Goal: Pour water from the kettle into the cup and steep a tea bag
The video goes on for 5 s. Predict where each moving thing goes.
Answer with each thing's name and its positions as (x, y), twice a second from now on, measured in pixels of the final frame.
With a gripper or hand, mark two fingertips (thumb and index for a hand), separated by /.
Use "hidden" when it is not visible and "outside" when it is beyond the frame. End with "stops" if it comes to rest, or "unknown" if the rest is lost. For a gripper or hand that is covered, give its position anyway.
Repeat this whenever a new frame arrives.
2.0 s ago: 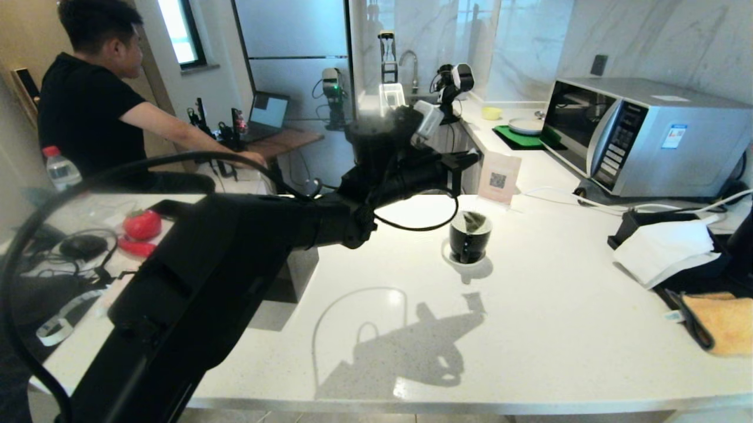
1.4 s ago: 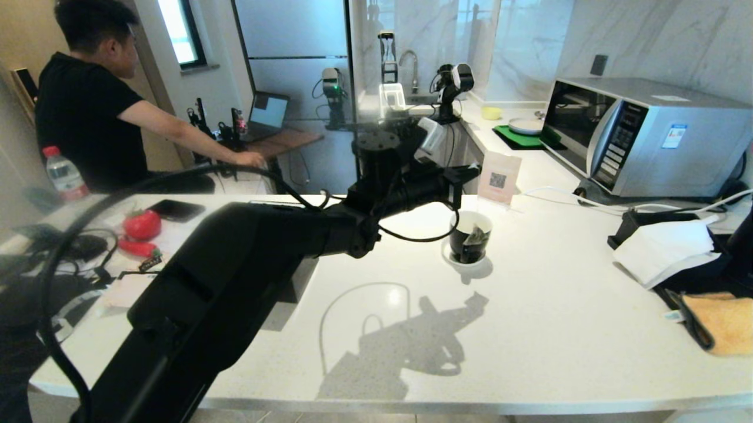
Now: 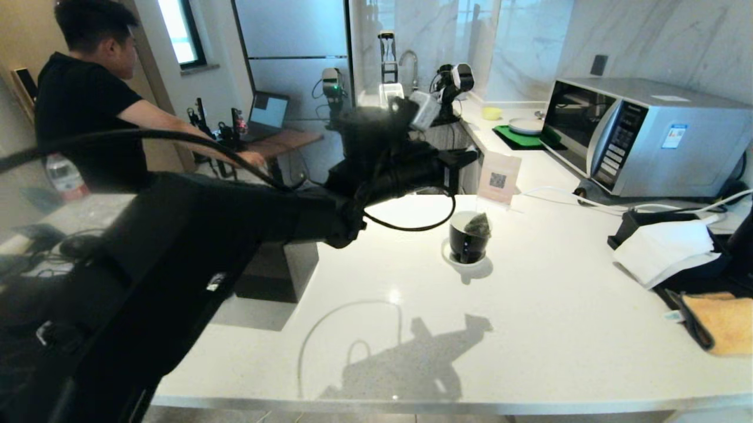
pyramid tea bag: (478, 227) (427, 222) (374, 241) (276, 268) (187, 309) (130, 333) (110, 365) (88, 367) (114, 348) (139, 360) (132, 365)
hand on the right: (259, 156)/(266, 166) (259, 156)/(266, 166) outside (258, 156)/(265, 166) (258, 156)/(265, 165) (258, 156)/(265, 165) (258, 156)/(265, 165) (257, 156)/(264, 165) (246, 156)/(253, 164) (230, 156)/(237, 163) (225, 155)/(232, 162)
robot's left gripper: (481, 149)/(482, 150) (445, 136)/(446, 137) (382, 143)/(383, 143) (248, 151)/(250, 151) (106, 200)/(108, 201) (40, 227)/(42, 227) (34, 241)/(36, 242) (41, 245)/(43, 246) (49, 247)/(51, 247) (50, 247)/(52, 248) (52, 254)/(55, 255)

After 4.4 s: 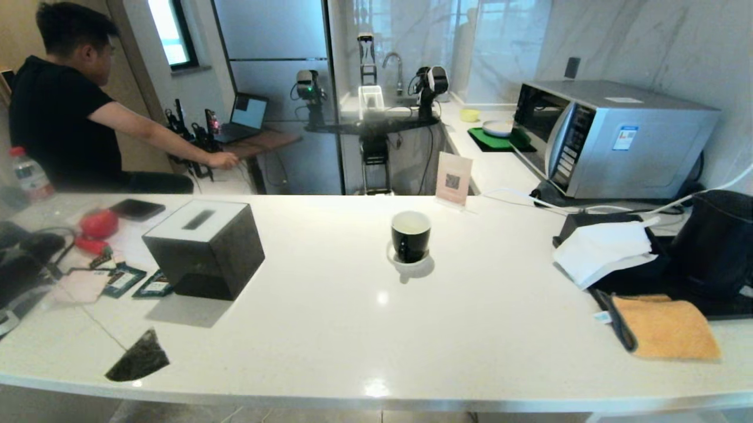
pyramid tea bag: (140, 358) (134, 365) (119, 360) (131, 353) (92, 409) (123, 326) (188, 255) (246, 242) (315, 226) (348, 226) (375, 228)
robot's left gripper: (50, 247)/(52, 248) (52, 253)/(55, 254) (51, 255)/(53, 255) (52, 257)/(54, 258) (45, 255)/(48, 256) (50, 215)/(52, 215) (133, 157)/(135, 157) (230, 132)/(232, 132) (302, 133)/(303, 134) (358, 147)/(359, 148) (393, 174)/(394, 174)

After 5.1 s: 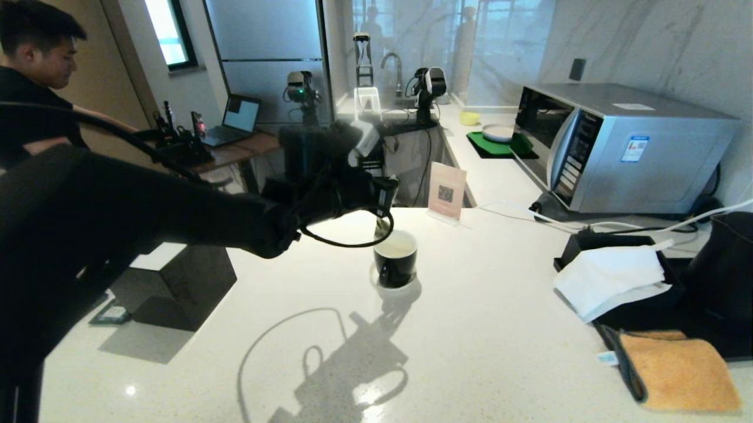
pyramid tea bag: (382, 229) (394, 252) (398, 257) (408, 249) (419, 241) (413, 244) (404, 248) (399, 256) (398, 257) (399, 254) (405, 245)
hand on the right: outside outside (148, 170)/(156, 176) (160, 157)/(170, 162) (173, 144)/(184, 149) stops
robot's left gripper: (400, 180)/(401, 180) (411, 198)/(412, 199) (415, 206)/(416, 207) (420, 200)/(421, 200) (420, 177)/(421, 177) (418, 183)/(419, 184) (416, 190)/(417, 191) (414, 204)/(415, 204) (413, 215)/(414, 216) (413, 204)/(414, 205) (411, 181)/(412, 181)

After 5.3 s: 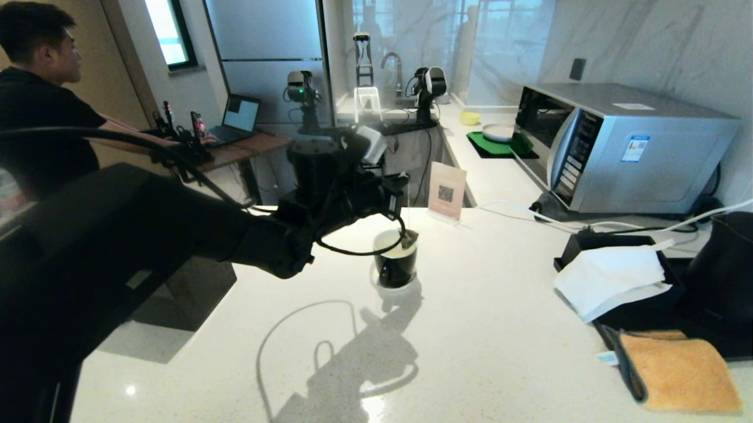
pyramid tea bag: (408, 239) (406, 247) (400, 255) (402, 250) (404, 245) (402, 244) (399, 245) (395, 246) (392, 247) (382, 260) (373, 256)
robot's left gripper: (409, 176)/(410, 176) (410, 186)/(411, 186) (409, 206)/(410, 207) (406, 213)/(407, 213) (407, 197)/(408, 198) (403, 167)/(404, 167) (397, 174)/(398, 174) (391, 195)/(392, 196) (386, 196)/(387, 196) (383, 188)/(384, 189) (372, 190)/(374, 190)

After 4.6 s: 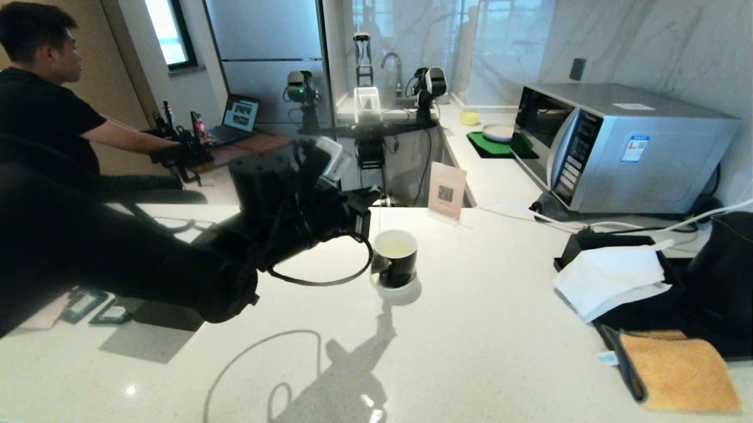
pyramid tea bag: (380, 263) (371, 254) (324, 237) (275, 220) (226, 204) (184, 203) (153, 208) (150, 214) (156, 215) (169, 220) (178, 222)
hand on the right: (174, 142)/(186, 147) (174, 142)/(186, 147) outside outside outside (172, 142)/(182, 147) (156, 123)/(167, 128) (153, 182)/(163, 185) (149, 188)/(157, 193) (144, 187)/(152, 194) (143, 186)/(151, 193)
hand on the left: (202, 132)/(207, 126) outside outside outside outside outside outside (148, 145)/(159, 141) outside (188, 127)/(200, 123) (194, 128)/(205, 125)
robot's left gripper: (382, 189)/(383, 190) (368, 186)/(369, 186) (324, 165)/(325, 165) (260, 143)/(261, 143) (190, 124)/(192, 125) (142, 124)/(144, 124) (126, 127)/(127, 127) (121, 133)/(123, 133) (124, 140)/(125, 140) (123, 151)/(125, 151) (132, 165)/(133, 165)

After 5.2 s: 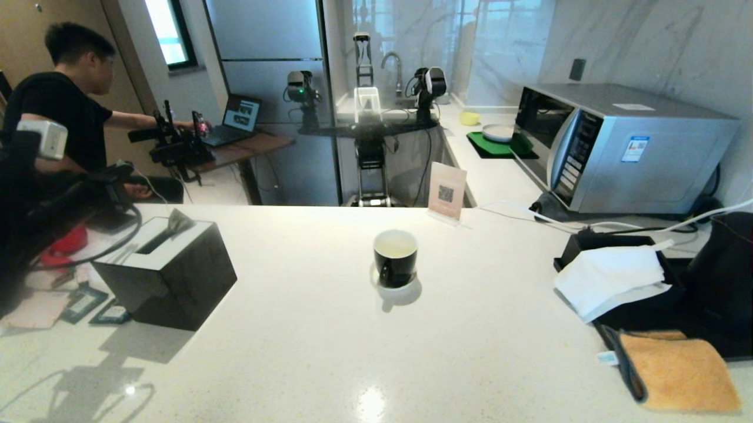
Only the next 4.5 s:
pyramid tea bag: (179, 222) (162, 224) (169, 223) (166, 226) (160, 231) stops
hand on the right: (144, 187)/(152, 194) (144, 190)/(152, 196) outside outside outside (155, 190)/(164, 200) (199, 186)/(218, 199) (202, 193)/(220, 203) stops
hand on the left: (199, 129)/(208, 126) (189, 129)/(198, 127) outside outside (168, 169)/(175, 180) (168, 164)/(176, 173) (164, 140)/(172, 145) outside outside outside
robot's left gripper: (132, 165)/(133, 165) (127, 157)/(128, 157) (124, 155)/(125, 155) (127, 161)/(128, 161) (132, 177)/(133, 177) (130, 177)/(132, 177) (130, 175)/(131, 175) (130, 176)/(131, 176) (115, 180)/(146, 181) (103, 177)/(154, 179)

